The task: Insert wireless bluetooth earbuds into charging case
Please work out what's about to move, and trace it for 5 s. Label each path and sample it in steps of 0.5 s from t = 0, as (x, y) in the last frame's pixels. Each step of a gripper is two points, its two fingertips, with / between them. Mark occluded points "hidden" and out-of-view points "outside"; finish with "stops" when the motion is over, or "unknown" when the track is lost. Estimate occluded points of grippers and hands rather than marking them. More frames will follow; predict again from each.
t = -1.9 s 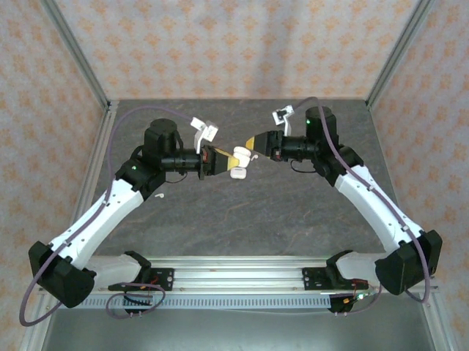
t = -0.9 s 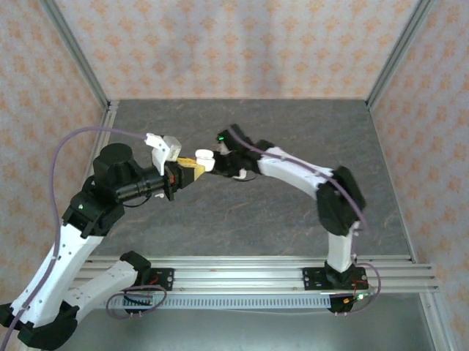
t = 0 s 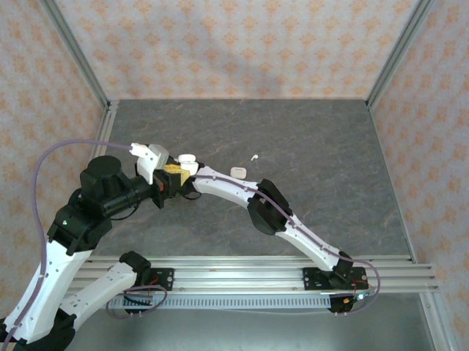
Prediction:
white hinged-lid charging case: (188, 165) (185, 165) (185, 168) (185, 171) (185, 173) (191, 174) (186, 173) (184, 173) (183, 173) (184, 173) (191, 156)
robot's left gripper: (183, 170)/(184, 171) (180, 171)/(181, 171) (180, 172)/(180, 173) (177, 174)/(178, 174) (180, 178)/(181, 179) (186, 180)/(186, 180) (179, 178)/(179, 178) (179, 179)/(180, 179) (179, 178)/(179, 179) (180, 179)/(180, 180) (188, 162)/(189, 162)
robot's right gripper: (166, 194)/(175, 190) (160, 199)/(168, 194) (158, 198)/(166, 193) (163, 196)/(166, 194) (205, 191)/(206, 191) (228, 185)/(234, 181) (180, 184)/(188, 177) (182, 190)/(188, 184) (186, 188)/(188, 185) (206, 182)/(207, 181) (231, 132)/(233, 131)

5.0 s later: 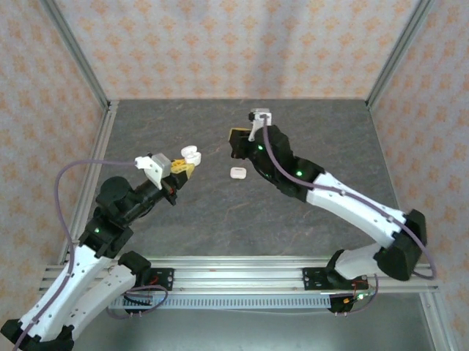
white hinged-lid charging case: (191, 156) (198, 142) (196, 140) (195, 141) (196, 142) (195, 141) (195, 142) (195, 141) (200, 146) (204, 152) (206, 154)
white wireless earbud: hidden hidden hidden hidden hidden hidden (198, 141) (194, 141) (199, 146) (204, 152) (206, 154)
robot's left gripper: (188, 162)/(188, 163) (194, 148)/(195, 148) (192, 146)/(192, 147) (192, 146)/(192, 146) (193, 148)/(193, 148) (192, 148)/(193, 148) (192, 148)/(192, 148) (191, 148)/(192, 148) (195, 152)/(196, 152) (200, 159)/(200, 159) (203, 159)/(203, 160)
robot's right gripper: (231, 132)/(233, 132) (210, 130)/(212, 129) (200, 133)/(201, 132) (196, 132)/(197, 131) (196, 135)/(197, 135) (196, 139)/(197, 139) (194, 147)/(199, 143) (191, 152)/(203, 145) (235, 131)/(247, 130) (258, 151)/(266, 152) (254, 150)/(262, 152)

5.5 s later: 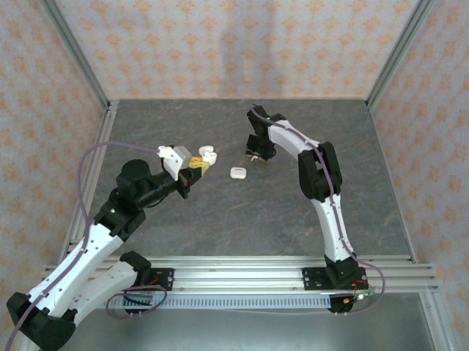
white hinged-lid charging case: (208, 156) (207, 157) (206, 156) (206, 152) (206, 148) (207, 146) (207, 147) (207, 147) (207, 147) (212, 150) (219, 154)
white wireless earbud: (254, 157) (255, 159) (255, 162) hidden hidden (212, 143) (211, 144) (210, 146) hidden hidden hidden
robot's left gripper: (204, 161)/(204, 161) (203, 162)/(204, 162) (202, 162)/(202, 162) (200, 159)/(200, 159) (203, 154)/(203, 154) (203, 153)/(203, 153) (204, 153)/(204, 153) (204, 153)/(204, 153) (203, 153)/(203, 153) (208, 157)/(208, 157) (219, 162)/(220, 162)
robot's right gripper: (249, 156)/(257, 158) (252, 157)/(256, 158) (253, 161)/(256, 161) (249, 136)/(251, 135) (227, 130)/(229, 130) (215, 136)/(217, 135) (212, 138)/(215, 137) (210, 141)/(212, 140) (206, 143)/(216, 139) (215, 133)/(228, 130) (219, 143)/(222, 144)

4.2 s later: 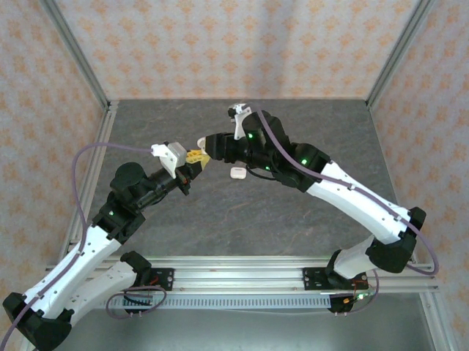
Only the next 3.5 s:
white hinged-lid charging case: (207, 147) (215, 151) (222, 155) (226, 157) (224, 161) (220, 188) (215, 194) (210, 200)
robot's left gripper: (204, 153)/(204, 153) (212, 159)/(213, 159) (221, 163)/(221, 163) (220, 160)/(220, 160) (217, 160)/(217, 160) (219, 193)/(219, 193) (204, 183)/(218, 188) (143, 156)/(171, 159)
robot's right gripper: (205, 143)/(218, 139) (226, 128)/(236, 128) (218, 145)/(220, 146) (222, 145)/(225, 145) (233, 145)/(242, 144) (288, 162)/(317, 162) (321, 171)/(349, 175) (327, 169)/(354, 175)

